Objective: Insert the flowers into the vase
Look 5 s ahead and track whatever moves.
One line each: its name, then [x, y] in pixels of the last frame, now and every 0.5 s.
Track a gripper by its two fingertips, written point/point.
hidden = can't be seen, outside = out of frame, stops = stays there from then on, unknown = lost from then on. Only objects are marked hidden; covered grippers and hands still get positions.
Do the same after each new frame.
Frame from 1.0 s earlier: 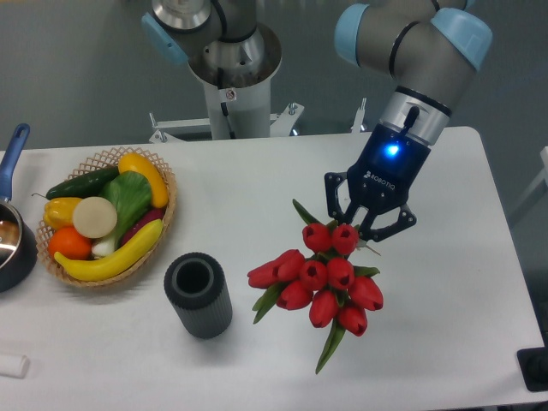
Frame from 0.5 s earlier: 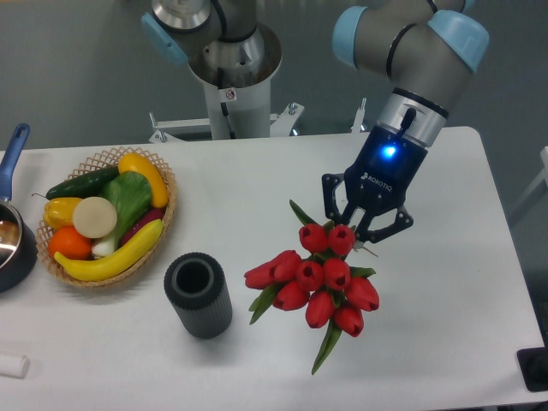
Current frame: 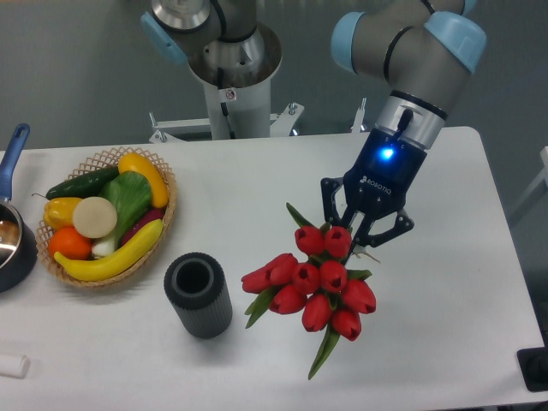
red tulip bouquet: [313, 284] [277, 276] [233, 234] [182, 193] [144, 200] [140, 219] [144, 231] [152, 246] [156, 259] [157, 268] [156, 273]
gripper: [344, 265]/[331, 258] [312, 273]/[299, 264] [270, 250]/[258, 239] [217, 227]/[207, 215] [178, 227]/[169, 215] [175, 244]/[166, 231] [174, 252]/[166, 240] [177, 262]/[170, 250] [182, 271]/[174, 259] [183, 277]/[175, 264] [184, 282]/[176, 268]

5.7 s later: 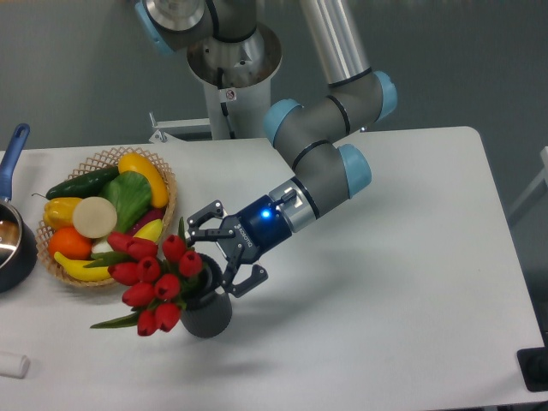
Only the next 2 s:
gripper: [201, 295]/[175, 252] [223, 292]/[193, 249] [303, 263]/[265, 231] [391, 225]/[343, 202] [442, 176]/[396, 148]

